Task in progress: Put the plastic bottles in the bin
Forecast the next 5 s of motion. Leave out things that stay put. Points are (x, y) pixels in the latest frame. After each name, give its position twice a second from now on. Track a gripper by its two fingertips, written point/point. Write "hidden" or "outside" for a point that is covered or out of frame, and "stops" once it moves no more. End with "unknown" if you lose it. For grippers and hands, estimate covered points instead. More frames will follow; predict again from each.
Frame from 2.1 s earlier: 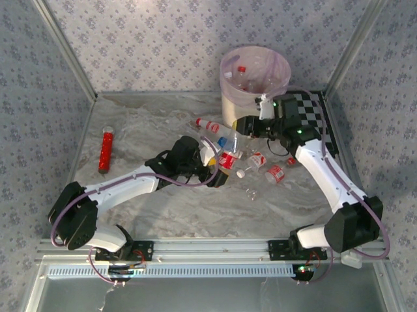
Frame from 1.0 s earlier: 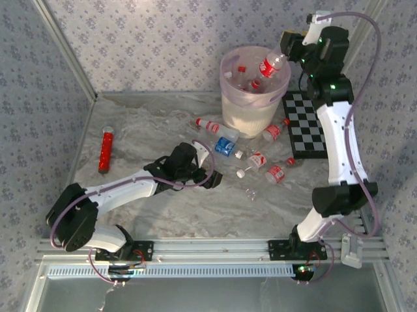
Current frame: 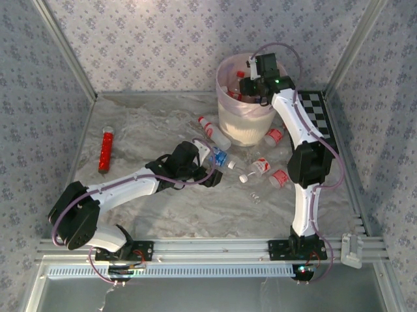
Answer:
clear bottle with blue label: (211, 152) (203, 160) (195, 174) (189, 175) (185, 150) (191, 135) (204, 139) (209, 146) (215, 152) (223, 149) (229, 124)
slim frosted bottle with red cap: (214, 133) (206, 137) stops
robot's left gripper: (203, 162)/(221, 173) (191, 164)/(213, 168) (194, 178)/(213, 169) (202, 182)/(211, 175) (194, 177)/(204, 171) (178, 140)/(190, 141) (203, 152)/(210, 158) (204, 157)/(211, 163) (210, 164)/(216, 170) (209, 159)/(221, 172) (197, 149)/(215, 162)
robot's right gripper: (244, 86)/(254, 85) (239, 84)/(262, 81) (263, 88)/(290, 87) (274, 111)/(300, 113) (262, 118)/(282, 118) (246, 134)/(264, 129) (225, 132)/(241, 131) (215, 134)/(230, 134) (215, 131)/(226, 130) (223, 127)/(233, 126) (268, 75)/(281, 72)

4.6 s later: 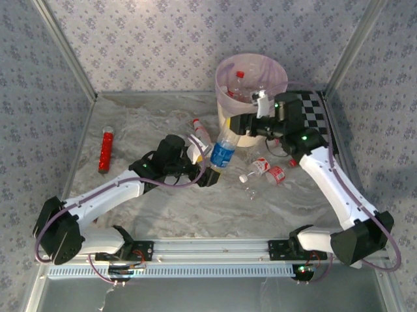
clear bottle with blue label: (225, 148) (231, 118) (236, 88) (240, 79) (243, 84) (246, 88) (246, 89) (248, 89) stops
robot's left gripper: (207, 157)/(221, 172) (196, 149)/(214, 161) (189, 156)/(209, 162) (188, 157)/(209, 162) (189, 160)/(209, 164) (189, 159)/(209, 162) (189, 159)/(209, 162) (190, 158)/(211, 158) (191, 150)/(211, 144) (195, 149)/(213, 142) (198, 147)/(208, 144)
robot's right gripper: (229, 121)/(239, 119) (273, 65)/(287, 62) (261, 46)/(275, 44) (232, 59)/(245, 54) (238, 64)/(251, 60) (234, 76)/(246, 72) (231, 88)/(243, 85) (236, 80)/(258, 76) (263, 93)/(288, 88) (275, 133)/(298, 132) (270, 155)/(290, 159)

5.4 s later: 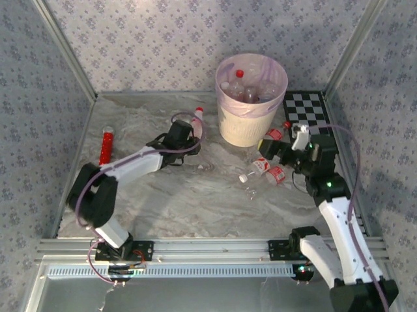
slim frosted bottle with red cap: (195, 129) (197, 140) (209, 123) (220, 106) (252, 75) (263, 75) (257, 87) (254, 88) (252, 88) stops
robot's left gripper: (191, 143)/(198, 142) (187, 152)/(193, 155) (189, 150)/(195, 154) (182, 142)/(201, 152) (185, 148)/(204, 158) (181, 152)/(201, 161) (179, 153)/(199, 161) (179, 153)/(199, 162) (180, 153)/(201, 161) (211, 154)/(229, 168) (252, 174)/(264, 189)
robot's right gripper: (260, 142)/(277, 145) (222, 112)/(238, 111) (201, 114)/(209, 114) (210, 96)/(215, 95) (277, 38)/(286, 36) (264, 56)/(272, 56) (255, 73)/(262, 73) (251, 77)/(266, 76) (262, 52)/(281, 51) (284, 90)/(306, 94) (307, 131)/(326, 144)

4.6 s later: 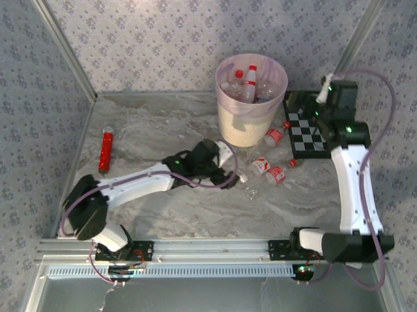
clear bottle with blue label: (251, 90) (251, 90) (251, 90) (251, 90) (251, 90) (251, 90) (251, 90) (251, 91) (250, 92) (247, 97) (243, 104)
slim frosted bottle with red cap: (249, 87) (249, 87) (249, 87) (249, 87) (249, 87) (249, 87) (249, 87) (248, 87) (247, 87) (242, 91) (235, 96)
tall clear bottle with red cap and label: (270, 179) (266, 174) (263, 170) (259, 165) (242, 145) (248, 128) (260, 96) (262, 83) (265, 71) (259, 78) (250, 90)
cream bin with pink liner: (250, 99) (250, 99) (250, 99) (250, 99) (250, 99) (250, 99) (250, 99) (250, 99) (250, 99) (246, 103) (242, 108)
robot's left gripper: (222, 159)/(238, 175) (254, 175)/(266, 190) (254, 185)/(262, 195) (238, 172)/(245, 182) (223, 160)/(231, 169) (224, 156)/(233, 166) (214, 151)/(230, 165) (211, 154)/(227, 167) stops
robot's right gripper: (294, 99)/(318, 106) (308, 133)/(327, 147) (305, 139)/(322, 153) (301, 136)/(316, 150) (250, 127)/(264, 133) (251, 118)/(256, 120) (294, 46)/(303, 46) (278, 33)/(287, 32) (268, 42)/(276, 41) (254, 59)/(261, 57) (244, 75)/(251, 74)

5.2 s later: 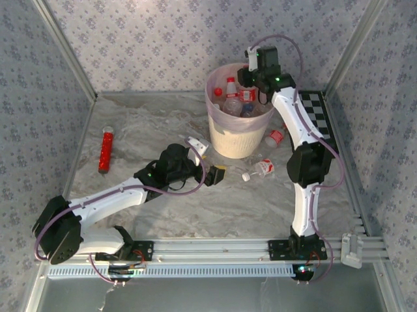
clear bottle with white cap and red-white label: (269, 166) (269, 166) (269, 166) (269, 166) (269, 165) (269, 165) (267, 159) (270, 152) (277, 141) (288, 96) (275, 80)
robot's left gripper: (209, 153)/(226, 167) (207, 153)/(224, 166) (207, 155)/(224, 169) (234, 164)/(248, 182) (245, 165)/(257, 182) (249, 171)/(253, 178) (243, 169)/(247, 175) (246, 167)/(251, 172) (244, 159)/(254, 173) (201, 141)/(221, 155) (176, 144)/(197, 150)
robot's right gripper: (241, 76)/(248, 75) (240, 77)/(252, 75) (252, 71)/(277, 67) (301, 117)/(322, 129) (300, 141)/(316, 153) (298, 147)/(313, 160) (287, 152)/(297, 167) (274, 143)/(281, 154) (280, 135)/(285, 141) (299, 88)/(307, 91) (269, 64)/(276, 67)

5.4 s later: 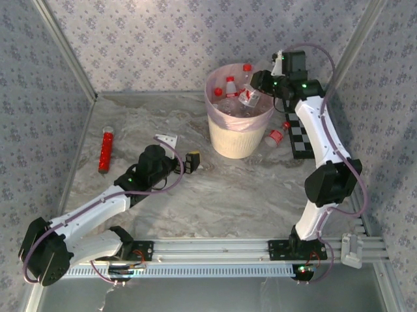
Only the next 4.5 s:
small bottle with red cap and label: (276, 136) (274, 135) (274, 135) (274, 135) (274, 135) (274, 135) (274, 135) (274, 135) (276, 133) (281, 128)
robot's right gripper: (253, 81)/(260, 84) (246, 83)/(260, 88) (273, 61)/(289, 67) (257, 59)/(271, 62) (272, 70)/(283, 72) (274, 69)/(291, 74) (294, 101)/(313, 111) (272, 138)/(283, 146) (267, 138)/(276, 146) (274, 137)/(282, 143)

